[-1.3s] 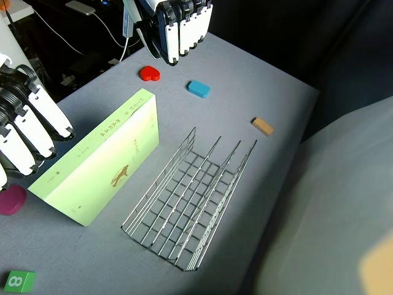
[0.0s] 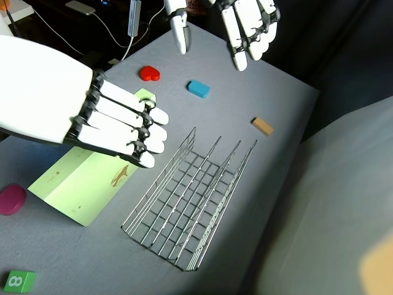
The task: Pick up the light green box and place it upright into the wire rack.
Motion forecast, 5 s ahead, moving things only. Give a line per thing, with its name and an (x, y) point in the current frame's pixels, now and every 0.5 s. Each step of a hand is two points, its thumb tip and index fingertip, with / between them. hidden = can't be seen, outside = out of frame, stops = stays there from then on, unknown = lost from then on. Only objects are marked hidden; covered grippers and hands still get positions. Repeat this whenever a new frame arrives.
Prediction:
light green box: (102, 157) (102, 157) (102, 157) (101, 158) (98, 158) (94, 141) (109, 131) (138, 143) (163, 154) (169, 162) (170, 171)
left five-fingered robot hand: (92, 114)/(166, 120) (92, 118)/(164, 127) (92, 123)/(162, 133) (93, 128)/(153, 138) (95, 132)/(136, 141) (83, 108)/(139, 120) (92, 86)/(157, 94) (127, 104)/(188, 111) (156, 120)/(212, 127) (163, 133)/(211, 139) (165, 147)/(208, 152)
right five-fingered robot hand: (184, 52)/(242, 69) (184, 52)/(241, 69) (184, 51)/(240, 69) (184, 51)/(238, 68) (183, 51)/(236, 68) (184, 51)/(236, 68) (184, 50)/(235, 69) (183, 49)/(233, 70) (180, 49)/(230, 71) (174, 53)/(227, 73) (170, 55)/(223, 76)

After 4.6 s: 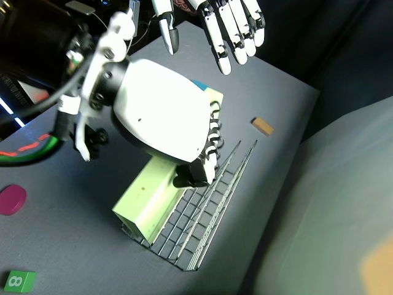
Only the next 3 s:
light green box: (171, 163) (170, 173) (170, 176) stops
left five-fingered robot hand: (164, 135)/(211, 141) (165, 151)/(208, 155) (162, 147)/(214, 151) (158, 138)/(223, 143) (154, 129)/(232, 136) (88, 144)/(146, 153) (56, 143)/(98, 151)
right five-fingered robot hand: (173, 53)/(227, 74) (169, 56)/(222, 77) (163, 62)/(216, 84) (156, 69)/(209, 92) (149, 76)/(202, 101) (139, 79)/(191, 104) (141, 79)/(175, 90)

